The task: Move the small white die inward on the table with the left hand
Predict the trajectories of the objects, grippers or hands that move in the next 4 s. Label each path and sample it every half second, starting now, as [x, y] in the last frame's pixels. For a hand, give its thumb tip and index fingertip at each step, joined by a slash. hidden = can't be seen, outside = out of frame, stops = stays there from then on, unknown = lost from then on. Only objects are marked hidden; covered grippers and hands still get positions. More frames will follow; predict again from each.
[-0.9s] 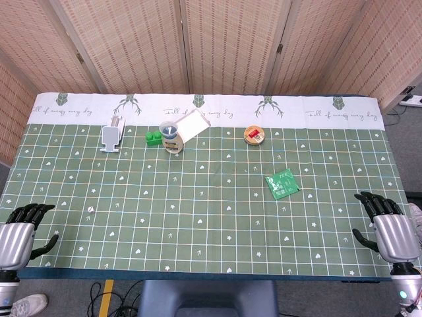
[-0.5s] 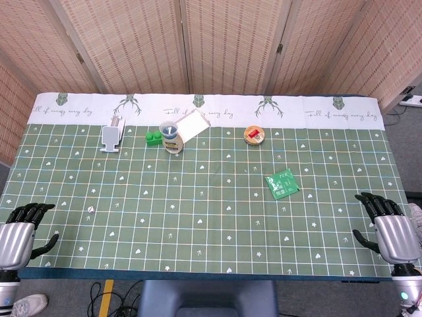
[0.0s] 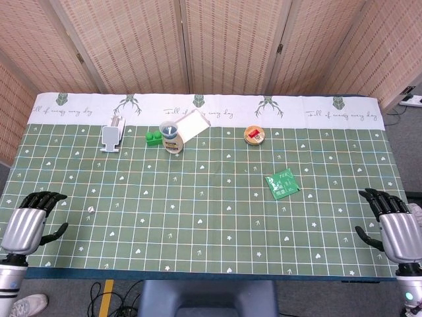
small white die: [91, 210] [91, 210] [91, 210] [91, 210] [91, 210] [92, 209] [96, 207] [113, 197] [136, 179]
left robot hand: [67, 225]/[67, 197] [90, 214]/[94, 195] [90, 215]/[93, 200] [91, 216]/[92, 203] [92, 215]/[92, 204] [92, 213]/[92, 205] [96, 211]/[96, 203] [112, 202]/[111, 193] [120, 195]/[114, 154]
right robot hand: [357, 228]/[359, 192] [359, 227]/[361, 191] [359, 227]/[362, 191] [359, 228]/[363, 192] [361, 228]/[365, 193] [363, 228]/[367, 193] [363, 228]/[367, 192] [365, 228]/[369, 192] [368, 228]/[373, 193]

